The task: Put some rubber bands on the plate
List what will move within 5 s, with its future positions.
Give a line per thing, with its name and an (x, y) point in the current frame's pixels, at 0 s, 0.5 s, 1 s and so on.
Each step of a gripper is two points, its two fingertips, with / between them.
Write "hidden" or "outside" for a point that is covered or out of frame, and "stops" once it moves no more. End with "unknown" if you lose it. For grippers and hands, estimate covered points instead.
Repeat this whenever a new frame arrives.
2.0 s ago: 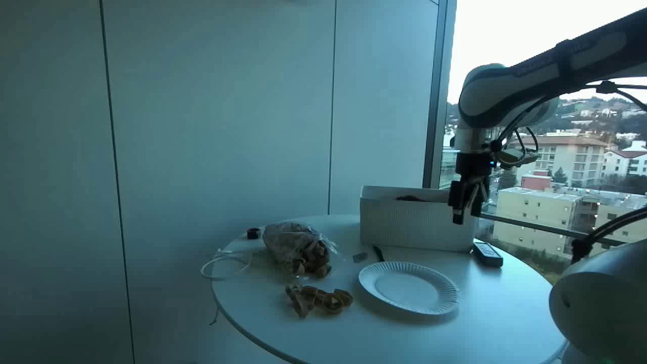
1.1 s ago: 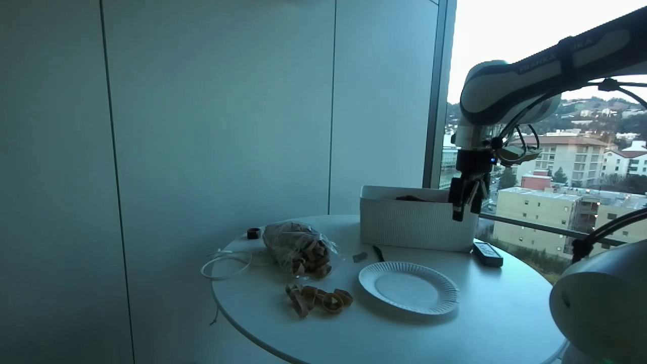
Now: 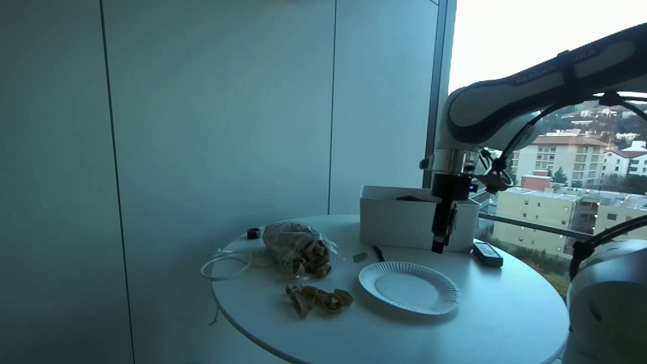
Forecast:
bunch of tan rubber bands: (337, 300) (337, 300) (337, 300) (337, 300) (337, 300) (337, 299) (339, 296) (343, 279) (365, 245) (402, 240) (420, 270)
gripper: (443, 245)/(438, 252) (438, 245)/(436, 254) (418, 255)/(422, 268) (371, 265)/(377, 287) (339, 279)/(340, 305) (342, 294)/(339, 314) (341, 297)/(339, 303) (343, 286)/(342, 287) (365, 235)/(364, 235) (411, 245)/(410, 245) (426, 268)/(423, 271)

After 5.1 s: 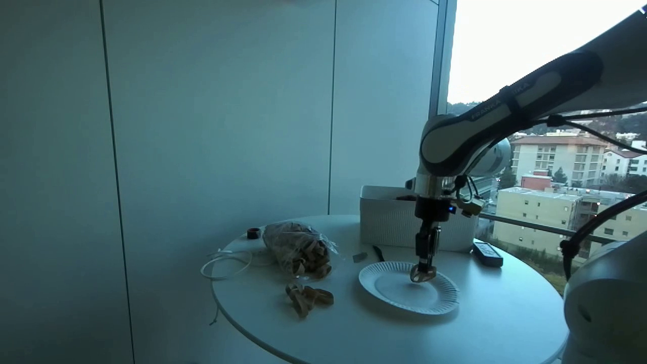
gripper: (427, 267)/(424, 271) (428, 257)/(428, 269) (403, 255)/(415, 272) (351, 258)/(362, 284) (313, 286)/(321, 318) (288, 292)/(286, 329) (297, 299)/(293, 336) (289, 264)/(283, 298) (321, 268)/(314, 297) (311, 290)/(304, 316) (312, 293)/(307, 319)

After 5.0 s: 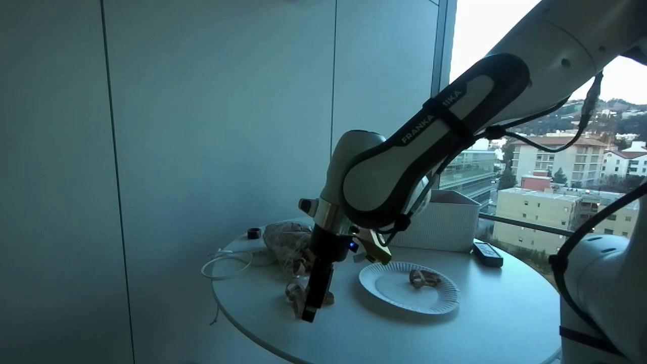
tan rubber band: hidden hidden hidden hidden (313, 251) (357, 225) (385, 246) (384, 271) stops
tan rubber band: (298, 308) (298, 308) (294, 303) (283, 303) (274, 310) stops
gripper: (312, 293)/(307, 319) (307, 304)/(306, 326) (299, 314)/(299, 319) (288, 296)/(288, 299) (304, 242)/(303, 243) (349, 224)/(348, 225) (377, 246)/(377, 247) (384, 251)/(379, 259) (388, 241)/(382, 258) (382, 226)/(381, 243) (369, 239)/(374, 255)

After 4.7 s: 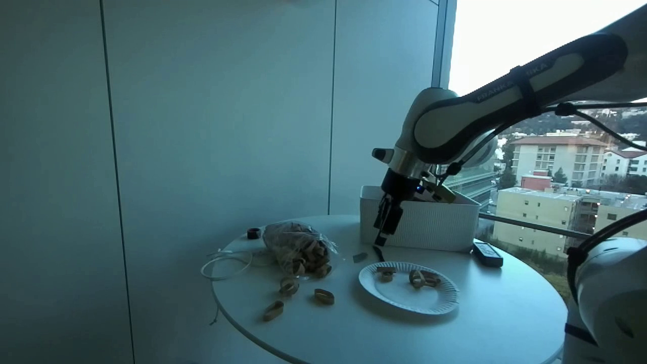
small clump of tan rubber bands: (319, 267) (319, 267) (319, 267) (319, 267) (319, 267) (319, 266) (319, 264) (309, 267) (291, 269) (302, 232) (330, 234)
gripper: (377, 228)/(379, 244) (365, 242)/(370, 259) (348, 262)/(357, 284) (319, 256)/(328, 282) (317, 254)/(323, 280) (315, 248)/(318, 275) (324, 247)/(326, 270) (323, 257)/(323, 264) (287, 275)/(287, 277) (304, 217)/(300, 242) (347, 196)/(343, 216)

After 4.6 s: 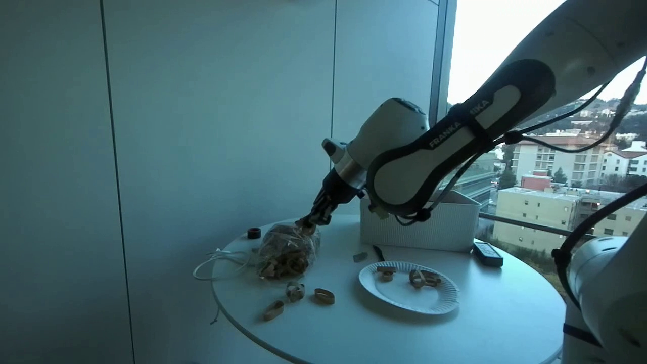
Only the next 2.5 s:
small clump of tan rubber bands: (304, 224) (337, 236) (370, 247) (401, 258) (404, 262) (407, 266)
gripper: (312, 209)/(307, 234) (359, 196)/(355, 215) (397, 219)/(392, 234) (406, 245)/(401, 259) (406, 265)/(405, 266) (409, 263)/(409, 264)

